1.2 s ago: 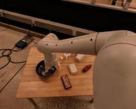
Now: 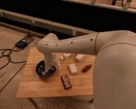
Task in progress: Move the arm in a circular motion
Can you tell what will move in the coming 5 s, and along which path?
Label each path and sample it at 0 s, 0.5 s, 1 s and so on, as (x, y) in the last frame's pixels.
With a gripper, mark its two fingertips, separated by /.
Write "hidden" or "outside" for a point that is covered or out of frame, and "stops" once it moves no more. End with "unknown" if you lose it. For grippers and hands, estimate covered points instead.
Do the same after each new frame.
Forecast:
robot's right gripper: (47, 72)/(61, 71) (47, 72)/(61, 71) (48, 72)/(61, 71) (55, 70)/(68, 70) (66, 65)/(79, 66) (73, 59)/(85, 60) (70, 52)/(82, 53) (64, 51)/(75, 50) (53, 53)/(64, 50) (45, 59)/(56, 55) (43, 67)/(56, 62)

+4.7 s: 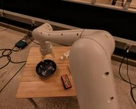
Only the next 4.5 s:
robot's right gripper: (43, 62)/(54, 58) (45, 68)/(58, 65) (59, 70)/(72, 69) (70, 65)/(83, 65) (75, 58)/(86, 58) (68, 53)/(79, 52) (59, 53)/(69, 50) (46, 59)/(56, 54) (43, 67)/(54, 61) (50, 69)/(62, 65)

